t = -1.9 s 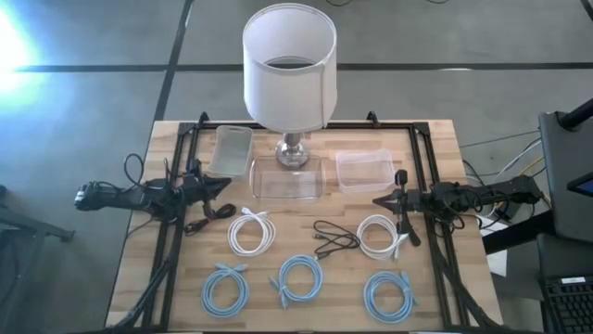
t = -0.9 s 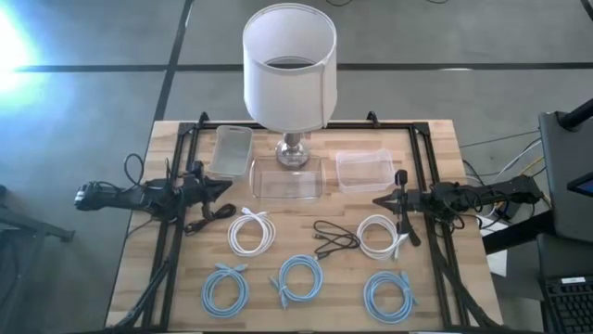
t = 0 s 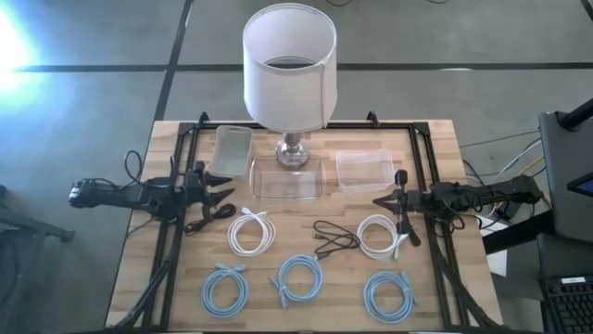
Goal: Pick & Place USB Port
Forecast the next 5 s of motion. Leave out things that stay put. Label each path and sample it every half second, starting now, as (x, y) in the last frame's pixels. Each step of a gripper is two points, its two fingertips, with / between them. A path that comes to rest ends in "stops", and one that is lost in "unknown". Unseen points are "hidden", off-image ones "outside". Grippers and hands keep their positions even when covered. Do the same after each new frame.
black cable with red tie: (210, 219) (210, 219) (210, 219) (210, 219) (208, 221) (214, 218) (233, 197) (233, 170) (230, 161) stops
robot's left gripper: (233, 181)/(236, 191) (226, 196)/(229, 203) (228, 205)/(231, 212) (217, 206)/(222, 214) (216, 209)/(220, 216) (228, 210)/(229, 212) (243, 187)/(244, 189) (234, 148)/(235, 149) (230, 131)/(232, 132) (233, 141)/(234, 142) (230, 141)/(236, 146)

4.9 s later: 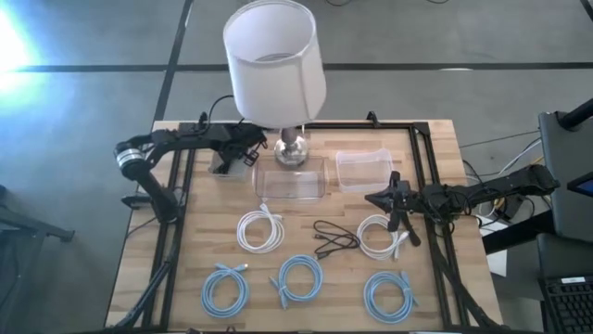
robot's left gripper: (230, 142)/(236, 146) (231, 144)/(238, 150) (245, 161)/(251, 166) (260, 194)/(263, 200) (248, 192)/(251, 199) (236, 191)/(240, 197) (228, 194)/(231, 200) (215, 195)/(217, 200) (217, 196)/(220, 202) (226, 197)/(229, 202) (255, 202)/(257, 209)
robot's right gripper: (365, 198)/(365, 198) (366, 194)/(366, 194) (365, 194)/(365, 194) (365, 199)/(365, 199) (346, 203)/(346, 203) (322, 204)/(322, 204) (307, 208)/(307, 208) (310, 223)/(310, 212) (312, 222)/(312, 210) (325, 223)/(326, 212) (335, 244)/(334, 233)

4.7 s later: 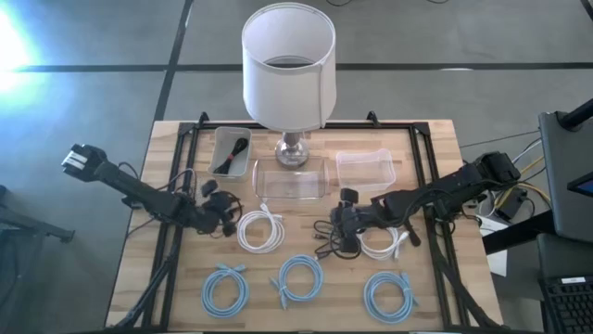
loosely looped black USB cable: (335, 239) (335, 239) (333, 235) (331, 232) (329, 231) (327, 229) (317, 233) (301, 246) stops
robot's left gripper: (241, 200)/(243, 206) (258, 200)/(260, 206) (258, 199)/(260, 205) (258, 199)/(260, 205) (258, 199)/(260, 205) (259, 205)/(261, 211) (263, 211)/(263, 219) (280, 222)/(280, 230) (295, 233)/(294, 241) (296, 232)/(295, 241) (298, 236)/(297, 247)
robot's right gripper: (329, 231)/(330, 220) (340, 247)/(339, 236) (336, 249)/(335, 238) (330, 248)/(329, 238) (332, 244)/(332, 242) (330, 242)/(330, 242) (324, 244)/(324, 243) (309, 259)/(309, 259) (304, 259)/(304, 259) stops

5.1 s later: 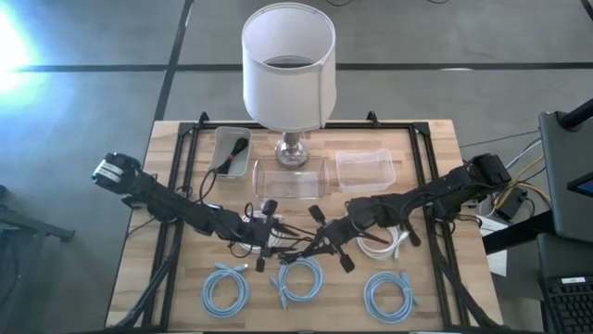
loosely looped black USB cable: (297, 244) (299, 243) (299, 241) (299, 238) (298, 235) (286, 227) (263, 208) (240, 188) (219, 169) (227, 155) (231, 156)
robot's left gripper: (299, 235)/(297, 248) (300, 237)/(297, 253) (299, 244)/(298, 252) (299, 248)/(299, 249) (300, 241)/(299, 242) (297, 230)/(298, 231) (291, 218)/(291, 219) (253, 180)/(254, 181) (224, 156)/(225, 156) (220, 152)/(222, 153) (230, 153)/(236, 156)
robot's right gripper: (303, 256)/(303, 255) (301, 251)/(301, 251) (299, 243)/(299, 242) (299, 241)/(298, 240) (301, 241)/(300, 232) (305, 238)/(304, 226) (309, 235)/(308, 223) stops

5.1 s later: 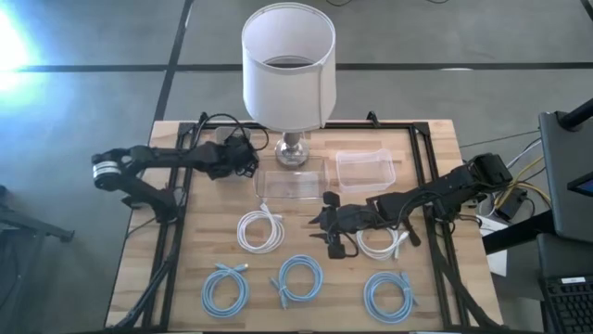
tightly bundled black cable: (408, 226) (408, 226) (408, 226) (408, 226) (408, 226) (408, 225) (405, 222) (380, 222) (348, 222) (319, 220) (290, 218)
robot's left gripper: (231, 153)/(238, 156) (234, 152)/(240, 155) (238, 157)/(243, 160) (238, 158)/(244, 161) (238, 157)/(244, 161) (239, 157)/(244, 161) (240, 159)/(245, 163) (262, 173)/(265, 176) (270, 201)/(271, 205) (288, 213)/(290, 223) (297, 214)/(298, 225)
robot's right gripper: (310, 235)/(309, 224) (325, 231)/(326, 221) (366, 225)/(370, 216) (391, 215)/(397, 209) (397, 210)/(403, 204) (398, 212)/(404, 207) (396, 210)/(397, 209) (367, 209)/(367, 208) (322, 210)/(322, 209) (300, 206)/(300, 205) (280, 212)/(280, 211)

